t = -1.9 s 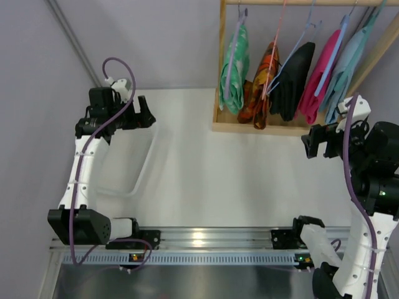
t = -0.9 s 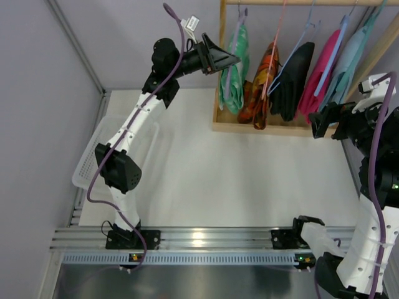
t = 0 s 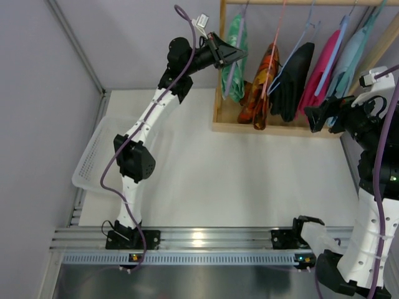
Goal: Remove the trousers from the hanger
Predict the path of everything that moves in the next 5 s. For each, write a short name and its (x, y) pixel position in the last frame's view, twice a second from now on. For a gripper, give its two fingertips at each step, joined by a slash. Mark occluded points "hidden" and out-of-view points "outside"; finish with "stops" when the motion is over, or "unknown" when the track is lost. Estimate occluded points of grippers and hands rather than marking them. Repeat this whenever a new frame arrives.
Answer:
green tie-dye trousers: (234, 60) (235, 54) (238, 60) (236, 98) (222, 92) (219, 90) (221, 97) (218, 113) (207, 120) stops
lilac plastic hanger: (236, 49) (238, 48) (241, 54) (236, 89) (223, 87) (219, 84) (218, 89) (217, 103) (212, 112) stops
robot's left gripper: (246, 52)/(247, 52) (249, 50)/(249, 50) (251, 57)/(251, 57) (245, 106)/(245, 106) (229, 104)/(230, 105) (227, 107)/(228, 108) (193, 101)/(205, 116) (180, 129)/(196, 151) (195, 127)/(208, 149) (200, 127)/(213, 151) (202, 129)/(209, 141)
robot's right gripper: (306, 106)/(335, 101) (300, 100)/(324, 96) (298, 94)/(321, 89) (292, 74)/(306, 75) (231, 79)/(239, 80) (209, 81)/(213, 82) (205, 90)/(205, 90) (204, 96)/(204, 96) (202, 105)/(202, 105) stops

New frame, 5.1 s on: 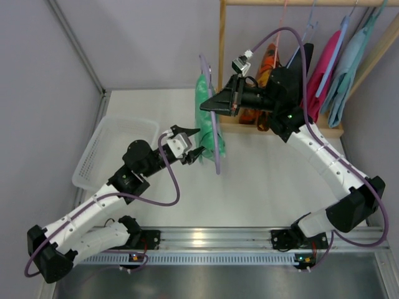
green tie-dye trousers: (209, 121) (207, 123) (203, 120) (191, 113) (128, 120) (72, 147) (119, 149) (106, 139) (108, 136) stops
lilac plastic hanger: (211, 112) (211, 115) (209, 111) (213, 115) (215, 118) (216, 121) (220, 120) (226, 108) (231, 108) (236, 107) (238, 101)
orange camouflage trousers: (261, 92) (259, 89) (262, 88) (265, 79) (266, 75) (266, 75) (266, 81) (258, 91) stops
white plastic basket: (116, 155) (116, 155) (116, 155) (116, 155) (116, 155) (116, 155) (115, 155) (103, 150) stops
robot's left gripper: (200, 129)/(209, 143) (203, 130)/(210, 144) (201, 132)/(201, 132) (172, 96)/(172, 96) (102, 83)/(102, 83) (58, 113)/(58, 112) (96, 128)/(96, 128) (104, 124)/(118, 120) (119, 101)/(140, 104) (217, 123)/(227, 139) (235, 126)/(242, 136)
robot's right gripper: (201, 106)/(201, 106) (200, 110)/(200, 110) (201, 105)/(201, 105) (206, 107)/(206, 107) (206, 112)/(206, 112) (206, 116)/(206, 116) (209, 117)/(209, 117) (217, 108)/(217, 108) (219, 109)/(219, 109) (226, 106)/(226, 106) (226, 97)/(226, 97)

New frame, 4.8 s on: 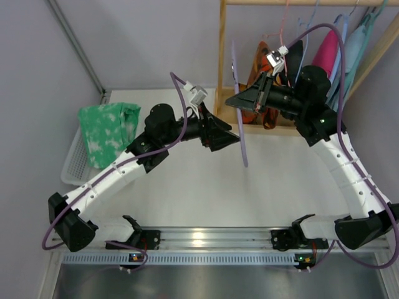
lilac plastic hanger: (239, 103) (237, 97) (237, 88) (239, 75) (242, 60) (242, 50) (238, 50) stops
robot's left gripper: (232, 127)/(240, 139) (238, 123)/(244, 131) (247, 117)/(247, 118) (249, 91)/(249, 91) (254, 63)/(254, 62) (250, 59)/(250, 59) (244, 65)/(248, 60) (216, 82)/(227, 81) (179, 109)/(197, 122) (174, 113)/(193, 127) (174, 112)/(193, 126)
robot's right gripper: (226, 101)/(226, 101) (226, 92)/(226, 92) (230, 82)/(230, 83) (245, 63)/(247, 73) (258, 67)/(258, 70) (266, 69)/(266, 69) (275, 68)/(277, 71) (278, 77)/(281, 78) (287, 56)/(298, 58) (282, 51)/(291, 59) (273, 55)/(275, 61)

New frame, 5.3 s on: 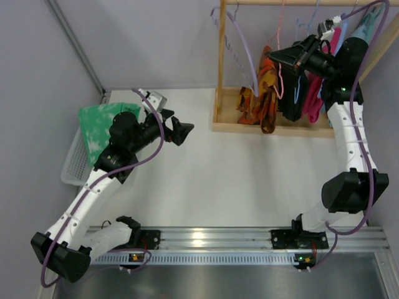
orange camouflage trousers: (260, 95) (254, 79) (256, 88) (259, 99) (262, 116) (270, 120) (271, 123) (266, 122) (266, 120) stops
pink wire hanger: (277, 54) (274, 46) (279, 60) (284, 76) (285, 93) (289, 96) (289, 97) (288, 95) (287, 95) (287, 93) (287, 91)
robot's left gripper: (174, 112)/(193, 125) (174, 111)/(193, 124) (178, 106)/(196, 121) (199, 123)/(212, 144) (240, 127)/(254, 151) (255, 109)/(273, 132) (256, 121)/(273, 143) (255, 116)/(273, 137) (252, 118)/(269, 140) (250, 114)/(267, 136) (250, 117)/(265, 139)
robot's right gripper: (270, 54)/(270, 55) (270, 45)/(270, 46) (275, 55)/(275, 55) (279, 84)/(279, 84) (277, 102)/(277, 102) (280, 103)/(280, 103) (281, 103)/(281, 103) (281, 102)/(281, 103) (281, 102)/(281, 103) (281, 101)/(281, 102) (280, 99)/(280, 99)

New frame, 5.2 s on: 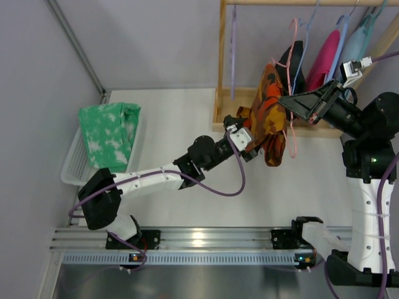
lilac plastic hanger: (233, 51) (233, 51) (233, 51) (233, 51) (232, 51) (233, 51) (232, 51) (229, 50) (229, 46) (226, 47) (234, 50)
orange camouflage trousers: (265, 117) (265, 118) (264, 116) (261, 115) (256, 120) (255, 125) (251, 105) (231, 126) (191, 140) (94, 130) (80, 149)
pink wire hanger: (287, 90) (286, 90) (286, 90) (286, 90) (282, 97) (275, 119) (276, 137) (274, 139) (274, 138) (274, 137) (271, 133)
robot's left gripper: (248, 119)/(263, 141) (252, 115)/(268, 138) (262, 105)/(278, 125) (262, 108)/(268, 115) (256, 111)/(257, 113) (260, 99)/(261, 101) (257, 63)/(258, 65) (235, 95)/(236, 97) (192, 104)/(194, 106) (85, 98)/(87, 98) (53, 129)/(54, 128)
robot's right gripper: (280, 98)/(280, 98) (279, 98)/(279, 98) (279, 98)/(279, 98) (279, 97)/(279, 98) (279, 105)/(279, 105) (273, 126)/(273, 126) (271, 148)/(271, 148) (272, 149)/(272, 149) (273, 148)/(273, 148) (272, 147)/(272, 147) (269, 143)/(269, 143)

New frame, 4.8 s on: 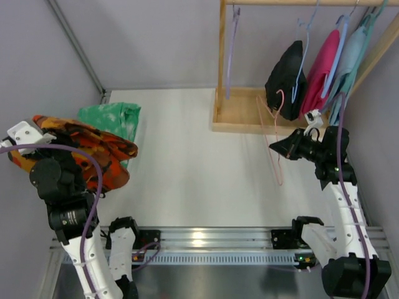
lilac plastic hanger: (232, 51) (237, 49) (239, 45) (236, 50) (231, 51) (228, 51) (225, 49) (230, 51) (230, 51) stops
orange camouflage trousers: (76, 152) (86, 143) (111, 132) stops
pink wire hanger: (272, 135) (269, 131) (276, 122) (281, 107) (281, 61) (268, 41) (256, 45) (248, 47) (242, 49) (236, 51) (237, 50)
robot's left gripper: (49, 123)/(51, 122) (68, 116)/(70, 116) (94, 110)/(108, 108) (97, 104)/(122, 106) (120, 97)/(146, 103) (123, 100)/(148, 102) (123, 103)/(148, 104) (122, 104)/(147, 106) (131, 104)/(155, 107) (138, 109)/(160, 112) (164, 108)/(184, 116)
robot's right gripper: (270, 145)/(270, 145) (267, 140)/(267, 140) (274, 133)/(274, 133) (277, 121)/(277, 121) (277, 71)/(277, 71) (262, 47)/(262, 47) (248, 52)/(248, 52) (236, 59)/(236, 59) (234, 67)/(239, 69) (250, 61)/(268, 64) (257, 129)/(275, 122)

